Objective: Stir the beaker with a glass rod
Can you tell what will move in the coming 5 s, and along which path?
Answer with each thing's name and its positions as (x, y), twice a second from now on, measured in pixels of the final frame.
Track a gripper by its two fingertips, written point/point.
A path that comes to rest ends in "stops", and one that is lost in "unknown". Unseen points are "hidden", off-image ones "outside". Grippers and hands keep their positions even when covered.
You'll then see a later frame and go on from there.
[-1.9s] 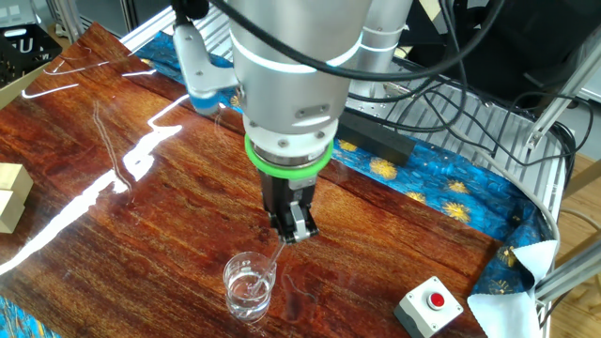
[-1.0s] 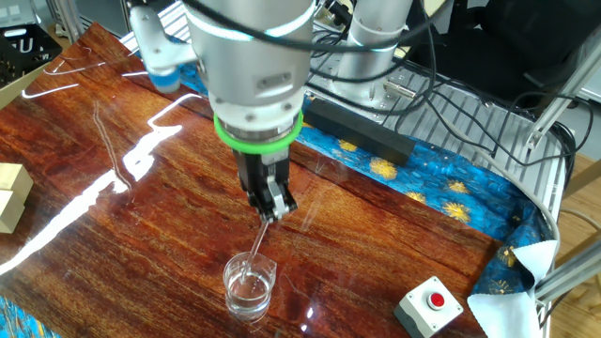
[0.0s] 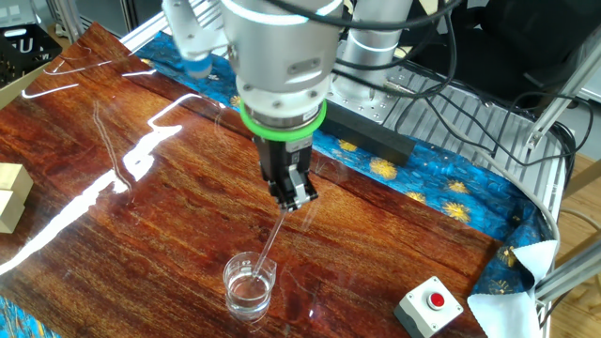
clear glass rod: (273, 237) (273, 238) (272, 239) (273, 238) (272, 241) (272, 245) (268, 251) (255, 255) (251, 247) (259, 240) (273, 249)
robot gripper: (285, 206)/(289, 210) (285, 207)/(289, 211) (284, 209)/(288, 214) (284, 207)/(289, 212) (283, 210)/(288, 214) (282, 214)/(286, 219) (274, 229)/(279, 233) (259, 236)/(263, 240) (254, 228)/(259, 233) (265, 215)/(269, 220) (281, 225)/(285, 229)

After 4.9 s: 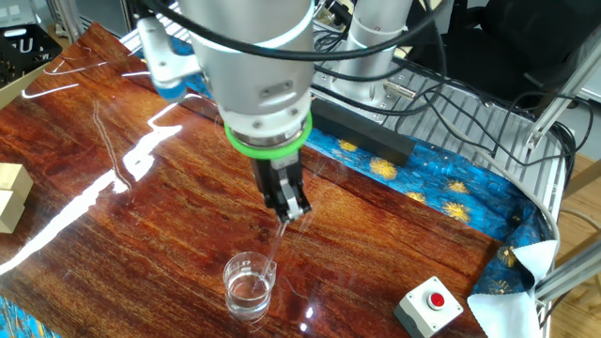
clear glass rod: (274, 245) (270, 266) (260, 255) (250, 245) (256, 243) (263, 241) (265, 243) (266, 245) (266, 247) (269, 248) (286, 247)
robot gripper: (283, 219)/(287, 223) (273, 249)/(278, 253) (262, 237)/(267, 242) (251, 225)/(255, 230) (259, 221)/(263, 226) (267, 217)/(271, 222) (269, 219)/(274, 224) (270, 221)/(275, 226) (270, 225)/(275, 229) stops

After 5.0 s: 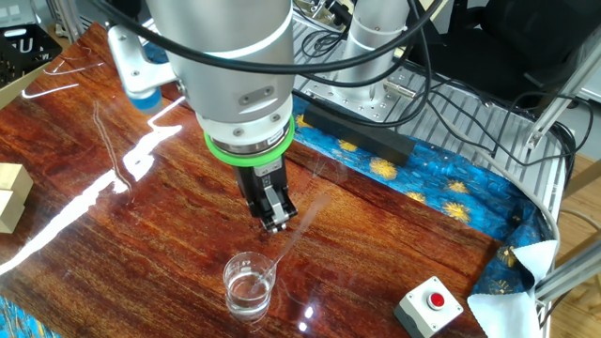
robot gripper: (268, 225)/(279, 230) (266, 225)/(280, 232) (263, 212)/(275, 218) (256, 195)/(271, 202) (248, 180)/(267, 189) (245, 183)/(266, 193) (249, 189)/(259, 194) (252, 189)/(257, 192) (251, 191)/(257, 194) (246, 183)/(251, 186) (239, 173)/(245, 176)

